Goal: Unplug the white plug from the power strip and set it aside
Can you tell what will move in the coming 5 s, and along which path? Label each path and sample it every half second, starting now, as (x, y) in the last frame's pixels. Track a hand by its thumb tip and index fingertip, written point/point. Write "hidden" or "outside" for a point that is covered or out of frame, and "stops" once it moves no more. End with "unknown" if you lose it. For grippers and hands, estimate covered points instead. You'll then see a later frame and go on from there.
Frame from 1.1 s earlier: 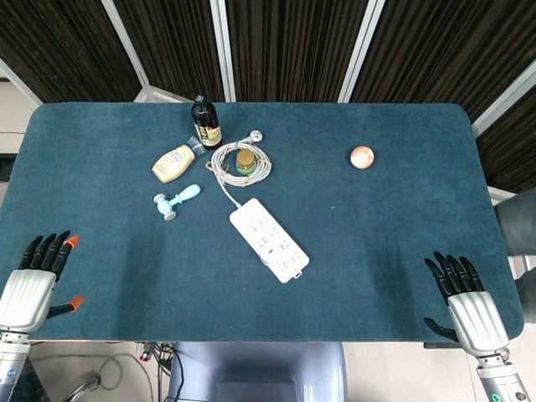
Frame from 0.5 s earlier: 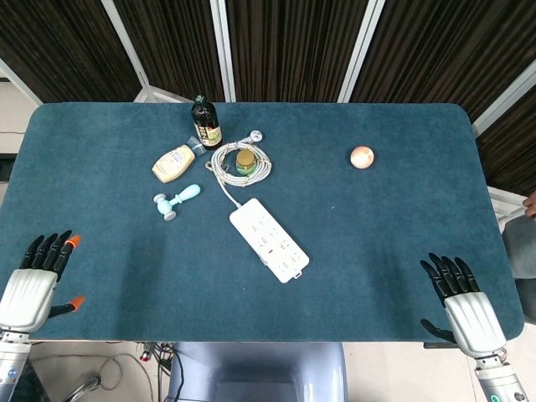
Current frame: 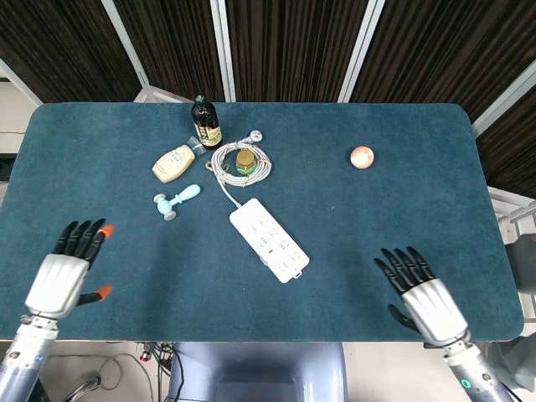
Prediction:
left robot hand: (111, 287)/(112, 226) (169, 277)/(186, 218) (210, 274)/(234, 218) (233, 272)/(260, 220) (240, 274)/(268, 225) (249, 276)/(276, 230) (260, 276)/(287, 233) (269, 277)/(293, 239) (267, 275)/(289, 242) (264, 272)/(283, 243) (267, 269)/(284, 243)
right robot hand: (389, 306)/(374, 259) (347, 322)/(312, 278) (317, 316)/(284, 278) (308, 304)/(279, 268) (311, 305)/(283, 270) (312, 307)/(283, 271) stops

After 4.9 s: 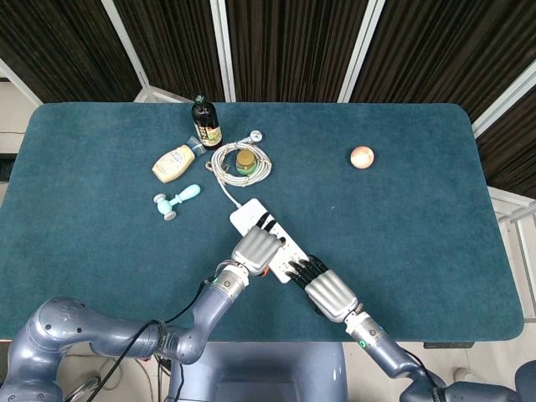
white plug adapter: hidden hidden hidden hidden hidden hidden (286, 250) (276, 230) (223, 228) (189, 234) (177, 228)
left robot hand: (267, 269)/(284, 243) (268, 269)/(285, 243) (270, 268)/(286, 241) (271, 267)/(289, 240) (272, 267)/(290, 240) (273, 269)/(290, 243) (282, 260)/(300, 234) (274, 242)/(289, 214) (223, 240)/(234, 214) (192, 246)/(204, 203) (176, 245)/(182, 194)
right robot hand: (315, 309)/(286, 272) (316, 309)/(287, 273) (316, 309)/(287, 272) (316, 310)/(287, 272) (315, 311)/(286, 273) (312, 312)/(285, 274) (312, 312)/(283, 276) (309, 312)/(283, 278) (310, 298)/(281, 257) (321, 270)/(301, 234) (358, 260)/(345, 221)

